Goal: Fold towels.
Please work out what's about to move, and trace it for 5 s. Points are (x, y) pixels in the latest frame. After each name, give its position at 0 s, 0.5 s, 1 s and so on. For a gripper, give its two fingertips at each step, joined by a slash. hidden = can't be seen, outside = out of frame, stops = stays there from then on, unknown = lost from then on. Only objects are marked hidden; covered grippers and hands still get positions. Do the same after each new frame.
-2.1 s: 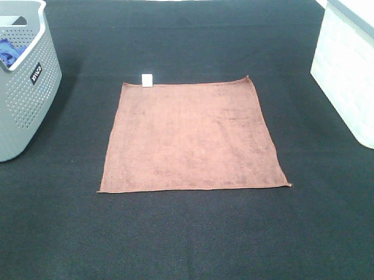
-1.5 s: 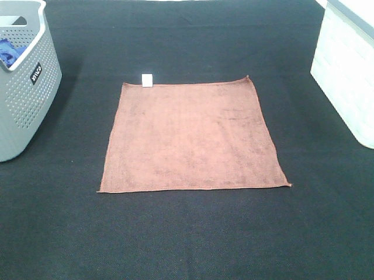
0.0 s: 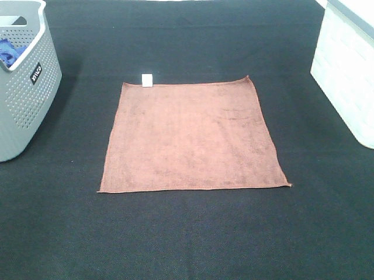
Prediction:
left gripper: outside outside outside outside outside (35, 131)/(27, 148) (94, 143)/(71, 163) (110, 154)/(86, 172) (119, 166)/(93, 180) (142, 160)/(120, 174) (133, 172)/(131, 175)
right gripper: outside outside outside outside outside (344, 128)/(369, 136) (300, 133)/(343, 146) (277, 144)/(313, 157) (264, 151)/(295, 166) (241, 155)/(272, 166) (259, 164)/(261, 166)

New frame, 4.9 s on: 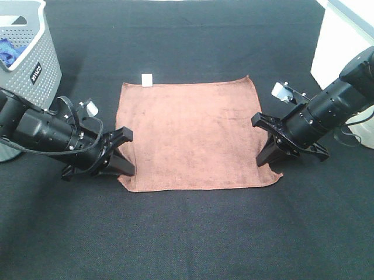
orange towel: (193, 137) (194, 141) (192, 152) (190, 128) (190, 120) (190, 119) (189, 119) (189, 119) (189, 119) (181, 116) (176, 112)
left gripper: (134, 171)/(132, 174) (124, 179)/(123, 182) (115, 198)/(113, 202) (123, 129)/(121, 132) (131, 106)/(123, 111) (140, 106)/(121, 113) (144, 107)/(120, 115) (136, 110)/(120, 116) (128, 113)/(121, 117) (120, 98)/(116, 101) (137, 75)/(133, 79)
right gripper: (257, 163)/(259, 166) (270, 166)/(272, 168) (275, 174)/(277, 177) (263, 115)/(265, 118) (255, 98)/(266, 103) (250, 102)/(274, 110) (247, 105)/(281, 115) (250, 107)/(284, 116) (252, 108)/(287, 117) (254, 110)/(290, 119) (255, 112)/(292, 120)

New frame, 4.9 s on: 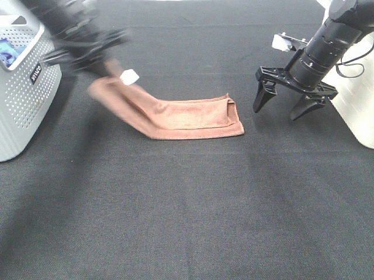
orange towel: (168, 111) (194, 114) (197, 117) stops
left gripper: (113, 73)/(109, 76) (190, 83)/(187, 86) (211, 90)/(205, 94) (217, 71)/(199, 77) (196, 69)/(173, 75) (168, 71)/(142, 76) (154, 66)/(126, 70) (134, 46)/(103, 46) outside outside outside
right gripper: (255, 112)/(292, 120) (255, 112)/(292, 120) (252, 110)/(289, 119) (242, 99)/(281, 110) (217, 96)/(251, 111) (189, 94)/(216, 113) (208, 91)/(235, 109) (228, 70)/(262, 85) outside outside outside

